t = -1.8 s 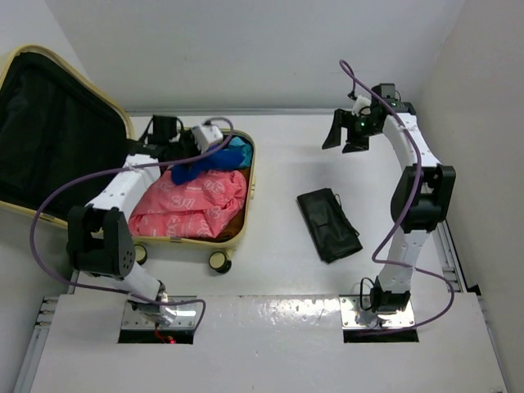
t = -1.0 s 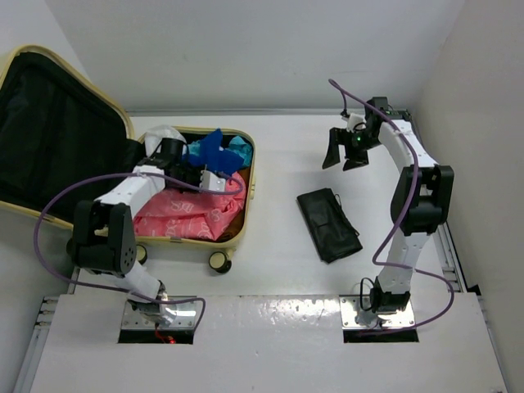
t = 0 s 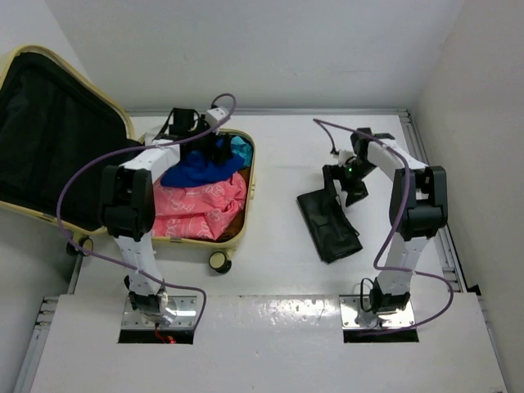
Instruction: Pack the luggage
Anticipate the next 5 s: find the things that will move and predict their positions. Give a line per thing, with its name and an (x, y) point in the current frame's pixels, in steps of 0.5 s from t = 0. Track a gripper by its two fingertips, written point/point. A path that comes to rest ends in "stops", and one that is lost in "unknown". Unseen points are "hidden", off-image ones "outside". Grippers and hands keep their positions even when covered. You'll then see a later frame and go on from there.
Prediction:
black leather pouch: (329, 225) (330, 226) (306, 173) (247, 114) (221, 149) (219, 152) (210, 177) (207, 186) stops
robot's left gripper: (216, 140)/(231, 153) (197, 87)/(220, 102) (179, 77)/(205, 91) (107, 58)/(139, 57) outside/(5, 30) outside outside outside outside/(20, 95) outside/(20, 99) outside/(5, 102)
robot's right gripper: (325, 205)/(345, 206) (328, 222)/(348, 221) (319, 195)/(321, 195) (249, 116)/(251, 115) (227, 153)/(229, 153) (225, 150)/(226, 151) (212, 165)/(214, 166) (213, 178)/(228, 186) (241, 138)/(254, 147) (248, 132)/(261, 141) (254, 133)/(265, 141)

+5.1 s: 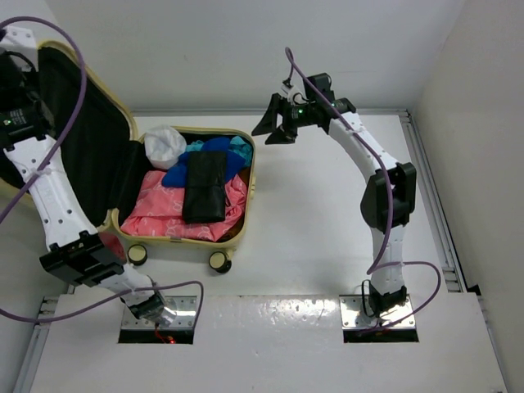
yellow hard-shell suitcase: (128, 158) (181, 168) (184, 182) (184, 184) (200, 176) (226, 162) (252, 149) (259, 145) (259, 145) (258, 145) (254, 140)
robot's left gripper: (12, 91)/(20, 92) (193, 63)/(216, 85) (88, 18)/(124, 18) (81, 169)/(92, 166) (135, 213)/(137, 214) (187, 181)/(189, 181) (183, 149)/(195, 152) (154, 135)/(168, 135) (153, 106)/(166, 103) (167, 116)/(179, 112) (168, 118)/(181, 113)
robot's right gripper: (255, 133)/(266, 141) (272, 139)/(281, 150) (281, 160)/(292, 167) (274, 199)/(274, 199) (280, 225)/(280, 225) (306, 154)/(307, 154) (344, 112)/(350, 113) (323, 204)/(323, 204) (317, 202)/(317, 202) (316, 210)/(316, 210) (315, 183)/(315, 183)

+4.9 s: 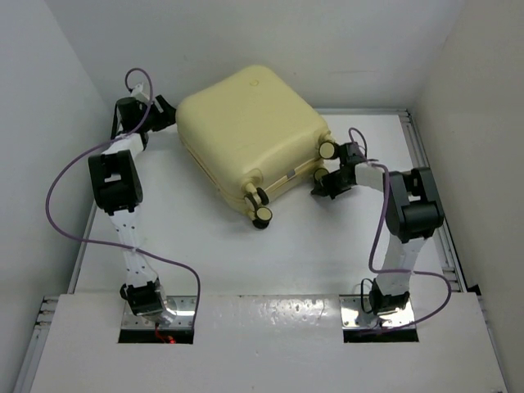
yellow hard-shell suitcase: (252, 141) (261, 139) (267, 139) (269, 140) (270, 142) (273, 147) (273, 147) (273, 147) (271, 150) (261, 150) (255, 150)
robot's left gripper: (168, 118)/(181, 113) (184, 129)/(192, 128) (181, 148)/(193, 147) (184, 119)/(192, 118) (205, 143)/(213, 143) (204, 153)/(213, 154) (211, 152)/(215, 152) (208, 153)/(211, 152) (204, 162)/(207, 160) (191, 169)/(194, 167) (188, 169)/(190, 166)
robot's right gripper: (314, 192)/(314, 192) (331, 154)/(331, 155) (338, 154)/(340, 157) (369, 142)/(372, 145) (370, 152)/(376, 154) (371, 150)/(378, 151) (358, 158)/(360, 157) (337, 199)/(337, 199) (320, 230)/(320, 230) (311, 201)/(312, 200) (302, 203)/(312, 199)

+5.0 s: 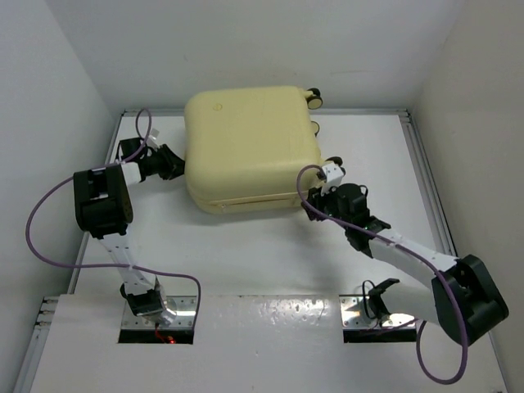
yellow hard-shell suitcase: (255, 150) (255, 150) (255, 150) (255, 150) (255, 150) (254, 148) (248, 142) (243, 136) (239, 121) stops
robot's left gripper: (188, 169)/(190, 166) (188, 169)/(190, 166) (188, 169)/(190, 166) (188, 169)/(190, 166) (188, 168)/(190, 166) (188, 169)/(190, 166) (181, 163)/(183, 160) (176, 151)/(178, 148) (172, 147)/(174, 145) (171, 147)/(174, 146) (154, 139)/(172, 136)
robot's right gripper: (302, 203)/(312, 199) (302, 226)/(313, 222) (289, 208)/(302, 203) (294, 203)/(299, 202) (293, 201)/(294, 201) (299, 199)/(299, 199) (314, 194)/(314, 194) (317, 179)/(317, 179) (316, 148)/(316, 148) (311, 126)/(311, 126) (301, 114)/(301, 114)

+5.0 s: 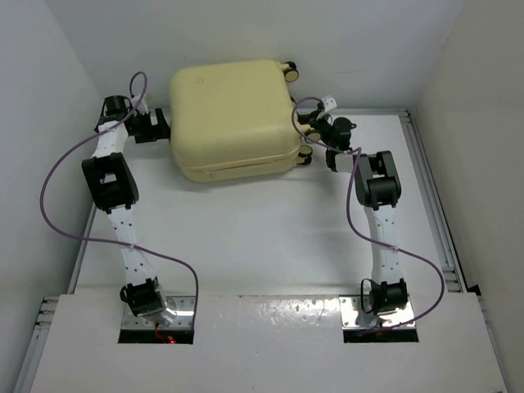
yellow hard-shell suitcase: (237, 120) (230, 123) (205, 131) (195, 143) (196, 144) (197, 144) (197, 144) (196, 144) (194, 142) (190, 140) (187, 139)
robot's left gripper: (154, 138)/(171, 135) (92, 80)/(119, 76) (113, 126)/(138, 121) (121, 147)/(146, 146) (135, 173)/(158, 173) (134, 172)/(157, 173) (133, 173)/(156, 174) (132, 172)/(156, 173) (136, 183)/(159, 184) (140, 190)/(162, 191) (142, 196)/(168, 194)
robot's right gripper: (301, 115)/(301, 115) (297, 130)/(297, 130) (263, 151)/(263, 151) (233, 182)/(233, 182) (242, 188)/(242, 188) (236, 188)/(236, 188) (233, 190)/(234, 189) (233, 189)/(234, 187) (232, 188)/(232, 188) (212, 189)/(212, 189) (211, 187)/(211, 187)

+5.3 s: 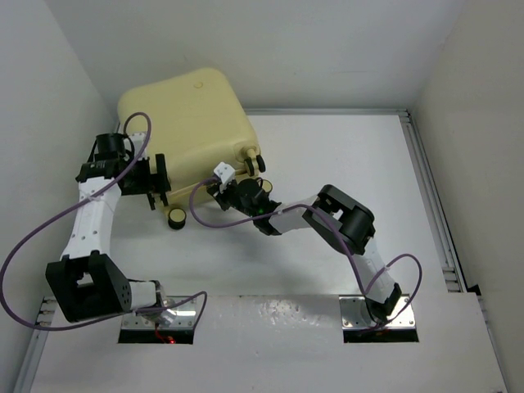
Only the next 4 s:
yellow hard-shell suitcase: (187, 139) (187, 139) (188, 139) (188, 139) (186, 137) (185, 135) (187, 129) (188, 124) (194, 125)
robot's left gripper: (141, 190)/(169, 187) (140, 191)/(170, 191) (144, 197)/(173, 197) (149, 197)/(166, 195) (138, 195)/(152, 189) (130, 188)/(143, 183) (124, 171)/(138, 168) (121, 165)/(135, 164) (110, 128)/(138, 128)
robot's right gripper: (211, 187)/(211, 187) (211, 187)/(211, 187) (211, 187)/(211, 187) (215, 186)/(215, 186) (238, 180)/(238, 180) (259, 170)/(259, 170) (258, 145)/(258, 145) (254, 114)/(254, 114) (262, 125)/(262, 125)

